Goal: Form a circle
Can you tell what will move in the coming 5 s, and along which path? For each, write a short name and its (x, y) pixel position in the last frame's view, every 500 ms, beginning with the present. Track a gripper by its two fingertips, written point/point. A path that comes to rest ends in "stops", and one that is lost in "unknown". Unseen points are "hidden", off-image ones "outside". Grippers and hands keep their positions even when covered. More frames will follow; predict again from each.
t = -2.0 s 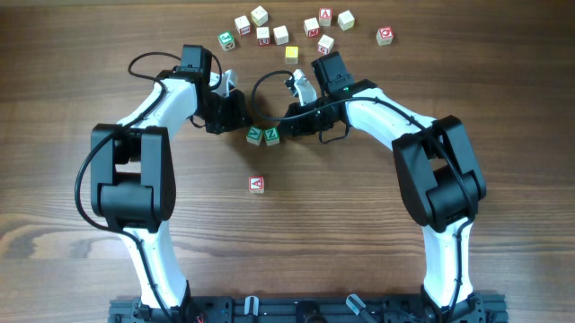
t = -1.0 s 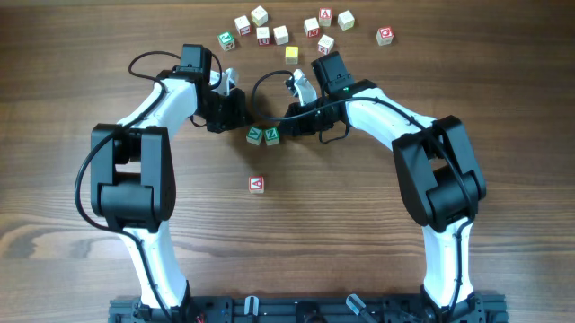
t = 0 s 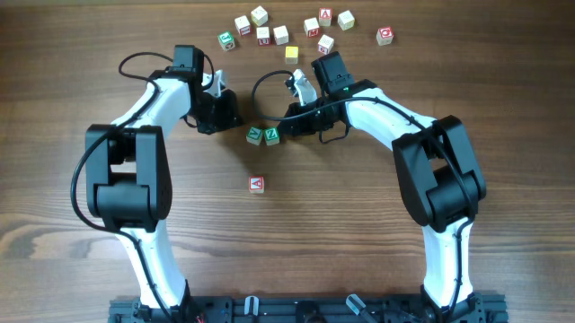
robot's left gripper: (242, 122)/(242, 122) (252, 125)/(252, 125) (219, 123)/(219, 123) (190, 130)/(199, 122) (186, 131)/(206, 113) (183, 131)/(209, 108) stops
robot's right gripper: (279, 130)/(279, 130) (279, 130)/(279, 130) (290, 126)/(302, 127) (294, 189)/(314, 188) (252, 196)/(292, 188) (248, 183)/(278, 178) (250, 185)/(270, 181) (254, 186)/(269, 184) (250, 174)/(261, 172) (256, 156)/(267, 156) (255, 155)/(268, 155)

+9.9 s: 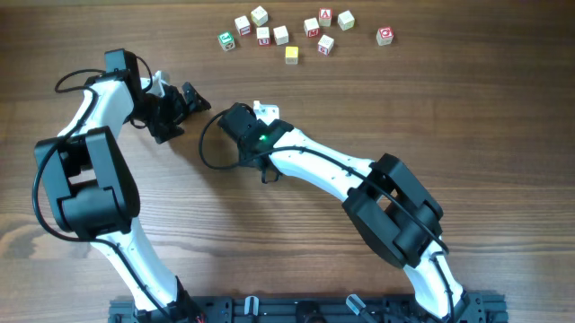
robot's left gripper: (183, 131)/(209, 108) (183, 131)/(209, 108) (183, 131)/(209, 108) (183, 131)/(209, 108) (183, 130)/(209, 107) (178, 117)/(205, 96) (138, 101)/(194, 99) (114, 189)/(177, 193) (115, 230)/(175, 229) (125, 256)/(182, 252) (127, 260)/(183, 255)
robot's right gripper: (255, 151)/(268, 151) (253, 150)/(271, 150) (253, 150)/(271, 150) (247, 155)/(287, 155) (265, 135)/(311, 139) (376, 90)/(423, 114) (491, 105)/(547, 144) outside outside outside outside

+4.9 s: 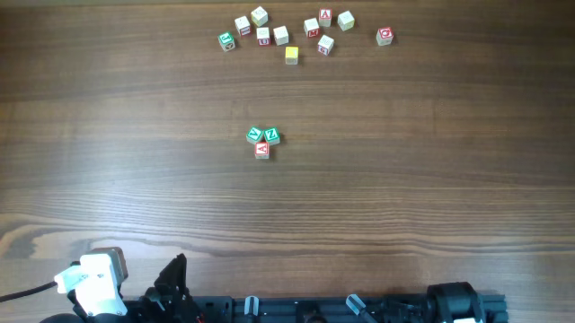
robot's left gripper: (127, 260)/(183, 255) (127, 260)/(183, 255) (127, 260)/(183, 255) (127, 260)/(183, 255) (124, 241)/(181, 236) (150, 176)/(196, 172) stops
robot's right gripper: outside (514, 150)/(537, 168) (477, 156)/(502, 180) (470, 157)/(503, 179) (470, 157)/(503, 179) (470, 157)/(503, 179) (470, 157)/(504, 179) (470, 157)/(504, 179) (465, 157)/(501, 177) (425, 163)/(476, 164) (424, 164)/(476, 163)

